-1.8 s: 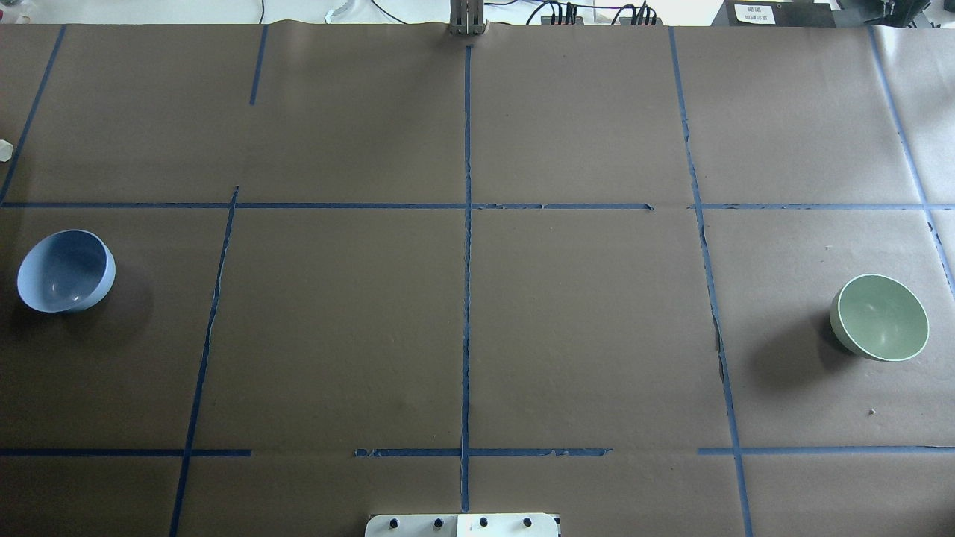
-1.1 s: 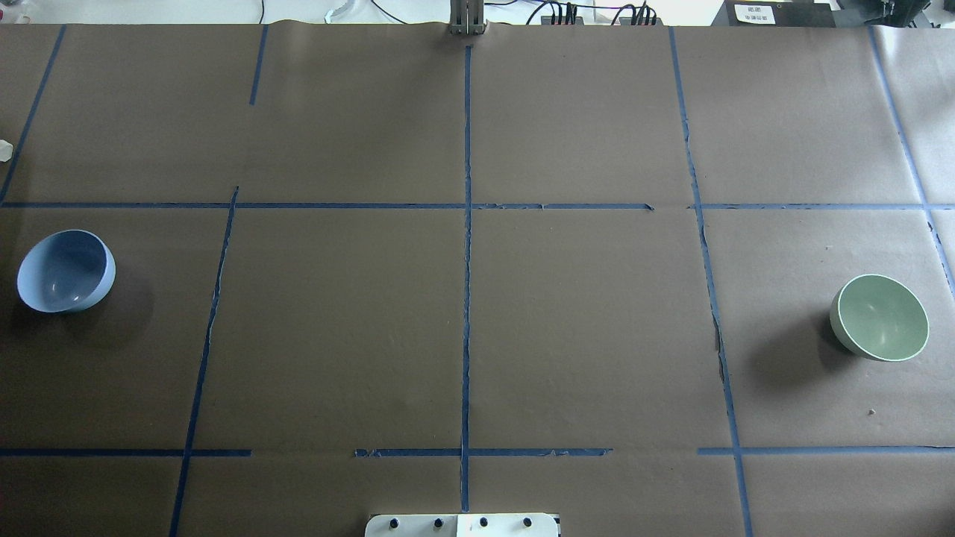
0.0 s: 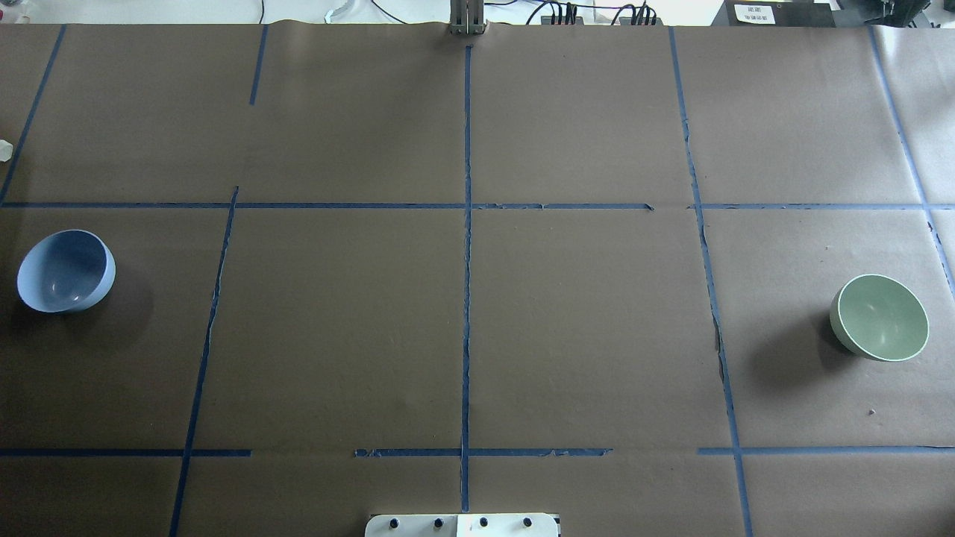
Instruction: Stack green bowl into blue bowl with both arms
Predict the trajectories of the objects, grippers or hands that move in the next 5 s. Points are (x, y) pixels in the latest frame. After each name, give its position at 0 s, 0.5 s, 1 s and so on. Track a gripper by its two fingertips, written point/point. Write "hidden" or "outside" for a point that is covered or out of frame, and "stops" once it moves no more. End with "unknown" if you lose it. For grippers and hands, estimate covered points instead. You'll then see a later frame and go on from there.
blue bowl: (66, 272) (66, 272) (66, 272) (84, 264) (148, 243) (326, 259) (463, 296) (466, 304) stops
robot's left gripper: outside outside/(11, 273) outside/(44, 275) (40, 280)/(58, 280) (164, 245)/(167, 244) (392, 284)/(395, 283) (426, 313)/(429, 312) (427, 320)/(431, 319) (417, 310)/(439, 305) (364, 258)/(415, 240) (354, 251)/(406, 232)
robot's right gripper: outside outside outside outside outside outside outside outside outside outside (918, 295)/outside

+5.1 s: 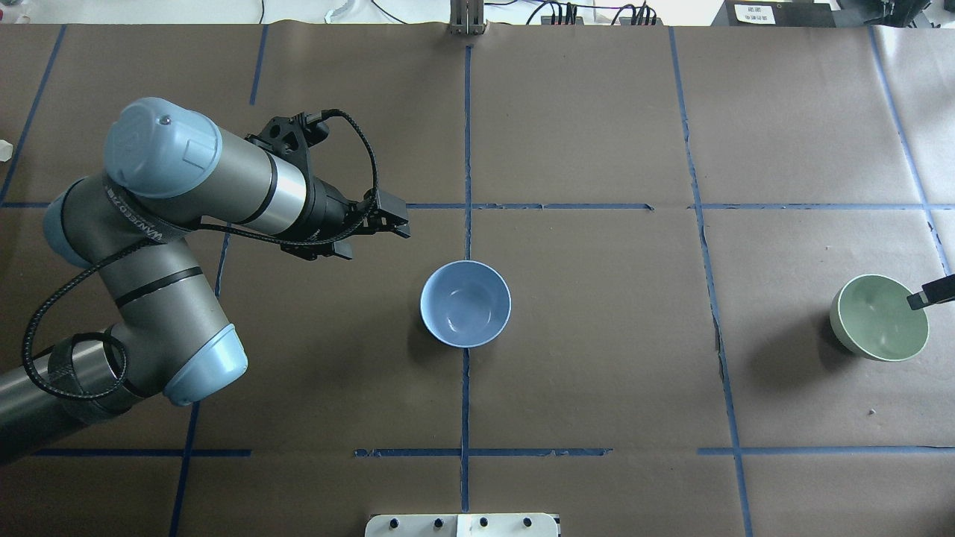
green bowl: (879, 318) (879, 318) (835, 312) (704, 296) (573, 279) (488, 278) (456, 283) (454, 281) (459, 287) (465, 298) (466, 300)
robot's left gripper: (353, 252)/(406, 232) (353, 252)/(405, 232) (353, 251)/(405, 231) (351, 238)/(405, 216) (344, 219)/(397, 196) (343, 220)/(396, 197) (340, 222)/(393, 200) (340, 222)/(393, 200) (340, 222)/(393, 200) (338, 223)/(391, 200) (308, 219)/(360, 198)
robot's right gripper: (908, 303)/(952, 298) (880, 328)/(922, 324) (876, 324)/(892, 324) (825, 289)/(828, 289) (624, 276)/(628, 277) (504, 299)/(508, 300) (484, 299)/(488, 301) (483, 298)/(487, 299) (490, 302)/(498, 305) (519, 293)/(566, 313) (675, 260)/(725, 278)

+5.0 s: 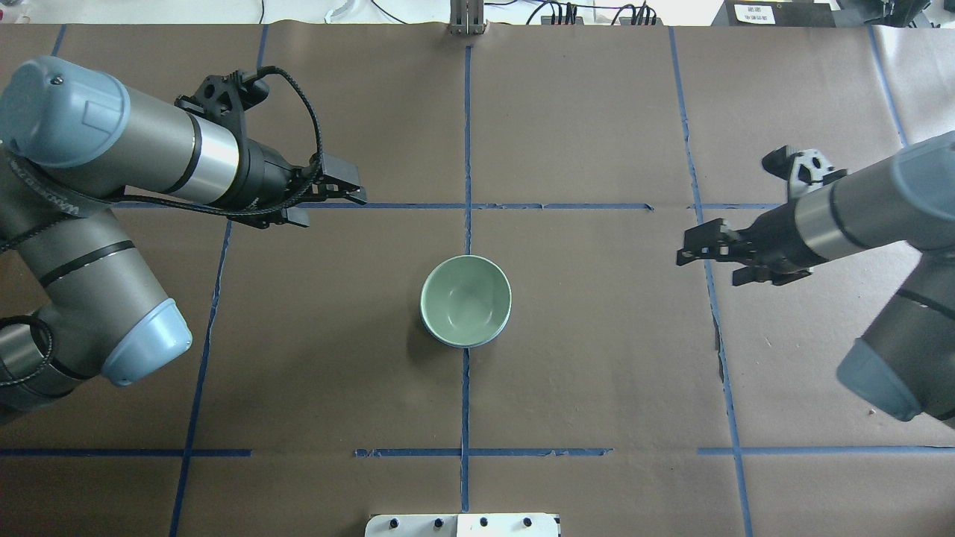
robot's left gripper: (306, 219)/(359, 198) (155, 195)/(206, 191) outside outside outside outside outside outside outside outside outside
robot's right gripper: (678, 259)/(729, 277) (866, 217)/(916, 223) outside outside outside outside outside outside outside outside outside

